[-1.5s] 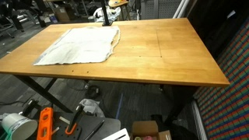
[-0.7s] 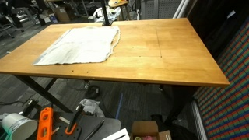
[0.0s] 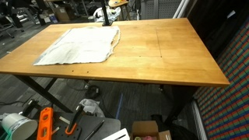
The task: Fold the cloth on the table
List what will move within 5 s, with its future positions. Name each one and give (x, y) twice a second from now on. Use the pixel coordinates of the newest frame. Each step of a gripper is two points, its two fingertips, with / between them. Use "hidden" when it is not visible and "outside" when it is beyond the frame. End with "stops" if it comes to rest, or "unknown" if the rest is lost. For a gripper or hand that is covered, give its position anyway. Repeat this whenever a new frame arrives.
white cloth: (81, 46) (81, 46) (81, 46) (81, 46) (81, 46) (81, 46) (81, 46) (81, 46) (80, 46) (79, 46) (75, 45)
gripper: (44, 25)/(22, 28) (44, 25)/(22, 28) (52, 28)/(31, 30) (72, 34)/(53, 34) (90, 41)/(72, 40) (101, 47)/(84, 46) (107, 51)/(92, 48) (108, 54)/(97, 52) (104, 55)/(102, 54) (99, 53)/(99, 53) (86, 45)/(86, 45)

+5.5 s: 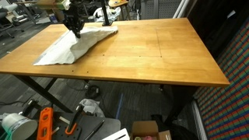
white cloth: (72, 44) (70, 45) (69, 45) (68, 45) stops
gripper: (79, 38)/(79, 38) (68, 41)/(67, 41) (58, 44)/(58, 44) (53, 44)/(53, 44) (48, 45)/(48, 45) (43, 47)/(43, 47) (39, 48)/(38, 48) (44, 42)/(34, 44) (68, 29)/(54, 29) (90, 31)/(77, 29) (101, 37)/(89, 35)

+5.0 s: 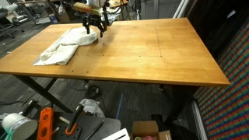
gripper: (101, 37)/(89, 35) (103, 41)/(90, 37) (99, 41)/(87, 36) (95, 41)/(89, 40) (91, 40)/(90, 40) (85, 34)/(83, 33) (76, 31)/(74, 31) (69, 31)/(67, 30) (66, 28)/(64, 28) (62, 27)/(61, 27) (61, 26)/(60, 25)

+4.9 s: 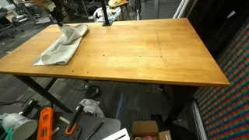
gripper: (61, 26)/(60, 25) (62, 24)/(61, 23) (61, 23)/(60, 22) (58, 22)/(57, 22) (60, 21)/(59, 20) (60, 24)/(58, 22) (59, 24)/(50, 21) (71, 24)/(61, 25) (74, 29)/(63, 30) (70, 34)/(56, 32) (62, 41)/(47, 39)

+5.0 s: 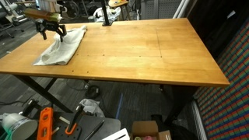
gripper: (62, 41)/(47, 39) (64, 49)/(49, 49) (68, 48)/(53, 48) (71, 47)/(58, 47) (72, 46)/(59, 45) (73, 45)/(59, 45) (69, 40)/(55, 40) (62, 28)/(48, 29) (48, 26)/(35, 27) (52, 29)/(41, 32) (57, 33)/(47, 35)

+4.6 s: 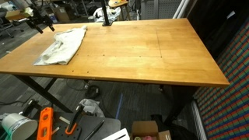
gripper: (53, 30)/(43, 33) (58, 33)/(48, 35) (63, 34)/(56, 36) (62, 35)/(60, 35) (65, 29)/(64, 29) (68, 24)/(67, 24) (73, 26)/(71, 26) (81, 25)/(76, 24) (86, 27)/(81, 26) (88, 30)/(83, 29) (90, 30)/(85, 29)

